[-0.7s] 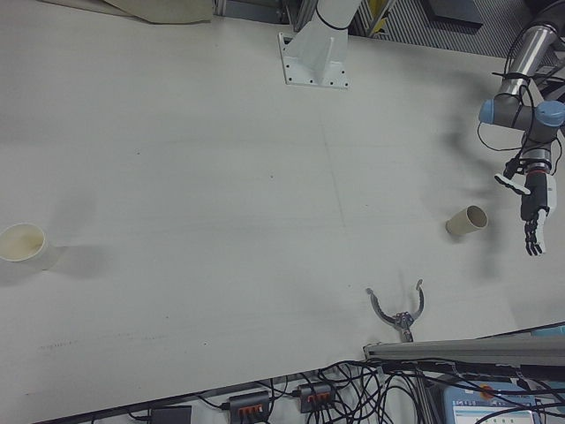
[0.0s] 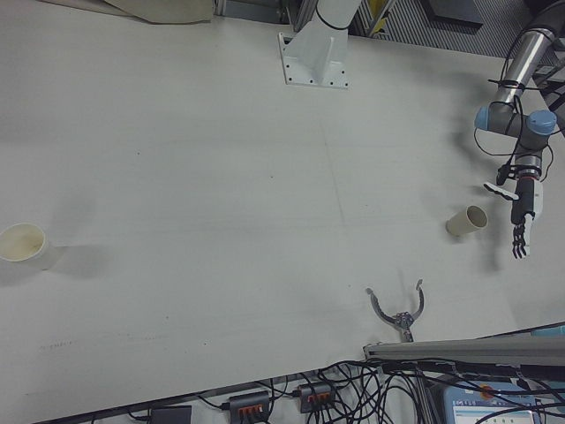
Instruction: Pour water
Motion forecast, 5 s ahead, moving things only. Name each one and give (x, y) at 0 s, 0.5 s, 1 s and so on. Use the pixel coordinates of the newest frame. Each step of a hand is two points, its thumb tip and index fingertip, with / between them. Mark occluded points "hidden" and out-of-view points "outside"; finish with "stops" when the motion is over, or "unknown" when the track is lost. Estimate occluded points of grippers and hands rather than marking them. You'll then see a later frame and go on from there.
beige paper cup: (466, 221) (466, 221) (466, 221) (466, 221) (466, 221) (466, 222) (466, 222) (466, 223) (474, 217) (485, 211) (495, 204)
right robot hand: (485, 185)/(528, 255) (474, 187)/(514, 257) (464, 189)/(500, 259) (456, 191)/(489, 260) (453, 196)/(486, 263) (450, 201)/(483, 265) (450, 205)/(477, 256) (451, 209)/(468, 241) (459, 205)/(476, 232) (470, 200)/(488, 226) (480, 194)/(500, 219)

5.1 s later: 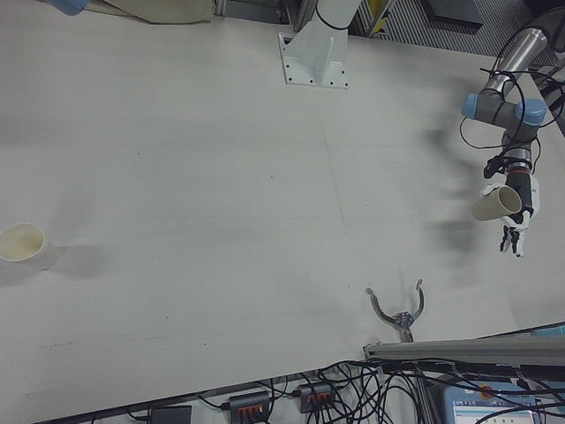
beige paper cup: (496, 203) (502, 199) (507, 195) (514, 191) (534, 181) (545, 176) (546, 176) (545, 176) (544, 177) (542, 179) (542, 181)
left robot hand: outside outside outside outside (86, 206)/(11, 289) (79, 204)/(7, 286) (65, 200)/(1, 280) (58, 199)/(0, 277) (52, 198)/(0, 275) (66, 208)/(4, 279) (76, 215)/(16, 282)
right robot hand: (481, 193)/(501, 218) (487, 189)/(507, 214) (494, 185)/(512, 210) (501, 180)/(519, 205) (523, 171)/(542, 194) (533, 166)/(554, 188) (534, 165)/(555, 187) (533, 166)/(554, 188) (532, 167)/(553, 189) (532, 169)/(551, 192) (531, 170)/(550, 193)

